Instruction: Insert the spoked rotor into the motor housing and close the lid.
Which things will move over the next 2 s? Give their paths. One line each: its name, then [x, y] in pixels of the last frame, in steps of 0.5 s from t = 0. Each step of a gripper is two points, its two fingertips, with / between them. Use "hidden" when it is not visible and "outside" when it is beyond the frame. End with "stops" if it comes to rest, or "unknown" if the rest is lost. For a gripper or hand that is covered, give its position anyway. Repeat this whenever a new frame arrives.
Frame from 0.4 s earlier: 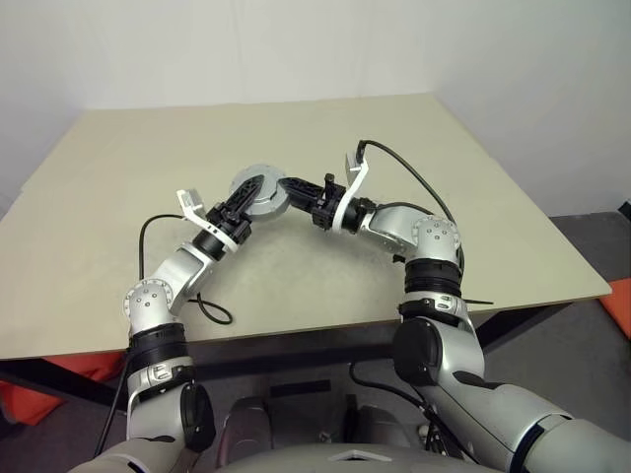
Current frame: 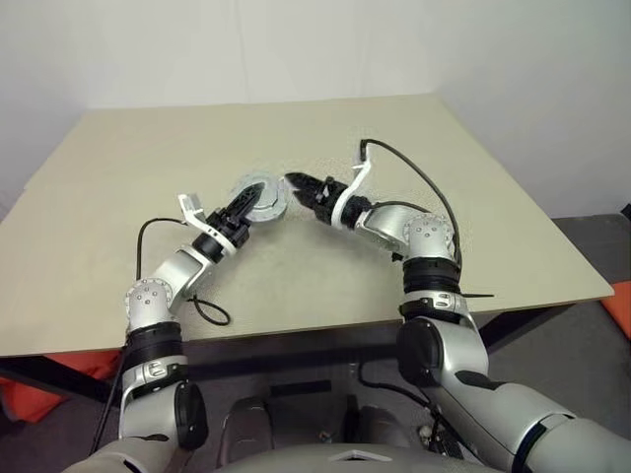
round gray motor housing with lid: [259, 197] [206, 209] [195, 222] [188, 225] hidden
left gripper: [263, 182]/[261, 197] [207, 194]/[208, 210] [196, 197]/[196, 223] [132, 196]/[135, 226] [228, 184]/[202, 181]
right gripper: [285, 175]/[293, 192] [317, 162]/[321, 184] [317, 160]/[321, 183] [317, 153]/[323, 179] [330, 179]/[360, 166]

